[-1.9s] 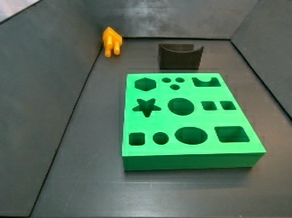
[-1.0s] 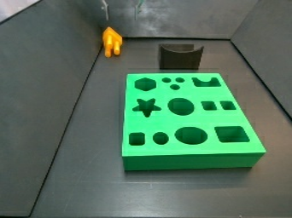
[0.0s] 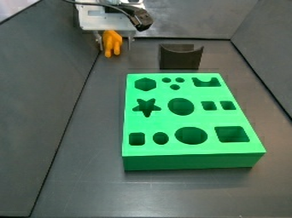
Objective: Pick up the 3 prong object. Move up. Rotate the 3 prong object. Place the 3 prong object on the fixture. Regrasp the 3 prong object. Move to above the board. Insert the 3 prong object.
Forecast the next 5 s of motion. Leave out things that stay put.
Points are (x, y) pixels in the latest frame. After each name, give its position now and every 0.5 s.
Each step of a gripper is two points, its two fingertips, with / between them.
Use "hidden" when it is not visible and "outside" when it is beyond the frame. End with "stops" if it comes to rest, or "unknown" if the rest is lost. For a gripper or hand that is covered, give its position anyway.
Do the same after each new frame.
orange three-prong object: (112, 41) (112, 41) (115, 40) (115, 38) (116, 31) (116, 20) (126, 11) (131, 10) (135, 11) (139, 13) (141, 12)
gripper: (129, 50)/(105, 50) (128, 54)/(105, 55) (122, 54)/(112, 54) (121, 51)/(111, 51) (123, 45)/(112, 46) (125, 33)/(113, 34) (135, 24)/(124, 24) (134, 25)/(123, 24) (133, 26)/(124, 23) (132, 26)/(126, 23) (130, 27)/(127, 22)

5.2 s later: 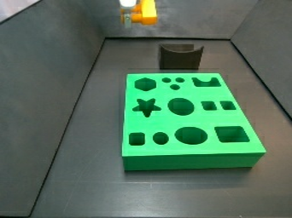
orange three-prong object: (142, 12) (142, 14) (142, 16) (138, 18) (134, 20) (128, 22) (127, 30) (127, 40) (128, 50) (128, 54) (128, 54)
gripper: (129, 27)/(128, 22) (127, 27)/(130, 22) (125, 26)/(132, 23) (124, 26)/(133, 23) (123, 25)/(134, 24) (123, 24)/(135, 24) (123, 32)/(134, 32) (123, 45)/(134, 45) (124, 53)/(135, 53) (118, 52)/(142, 51) (117, 38)/(142, 38)

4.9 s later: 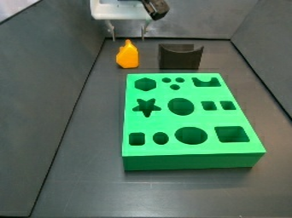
gripper: (117, 41)/(142, 41) (116, 29)/(142, 28) (117, 34)/(140, 29) (119, 35)/(138, 28) (123, 37)/(134, 27) (127, 37)/(130, 27) (132, 37)/(126, 27) (136, 36)/(121, 28) (139, 35)/(118, 29) (141, 33)/(116, 30) (141, 32)/(116, 31)

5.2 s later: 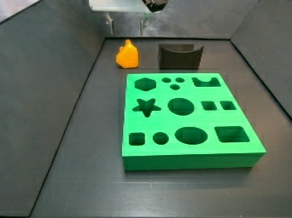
orange three-prong object: (128, 54) (127, 54) (127, 55) (126, 50) (126, 39) (125, 27) (124, 16) (126, 7) (139, 14) (151, 17) (163, 13)
gripper: (141, 35)/(116, 34) (141, 47)/(116, 46) (141, 54)/(117, 54) (135, 53)/(124, 53) (135, 40)/(123, 40) (135, 27)/(123, 26) (134, 11)/(122, 11) (135, 1)/(122, 1) (147, 9)/(134, 10) (158, 13)/(145, 14) (169, 12)/(155, 13)

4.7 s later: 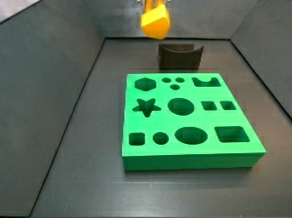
orange three-prong object: (155, 19) (168, 10) (182, 3) (186, 11) (185, 24) (184, 35) (177, 40) stops
gripper: (162, 14)/(149, 15) (173, 5)/(160, 6) (184, 3)/(171, 3) (189, 12)/(176, 12) (185, 39)/(174, 39) (185, 53)/(174, 53) (192, 57)/(167, 56) (196, 41)/(170, 40) (200, 23)/(171, 22) (208, 3)/outside (208, 2)/outside

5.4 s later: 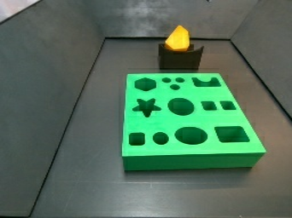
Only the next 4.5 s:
orange three-prong object: (178, 40) (178, 40) (178, 40) (178, 40) (178, 40) (178, 40) (178, 40) (177, 40) (177, 40) (172, 28)
gripper: (207, 2)/outside outside outside outside outside (197, 15)/(167, 14) (193, 34)/(166, 34) (192, 45)/(166, 46) (187, 46)/(171, 46) (179, 30)/(166, 30)

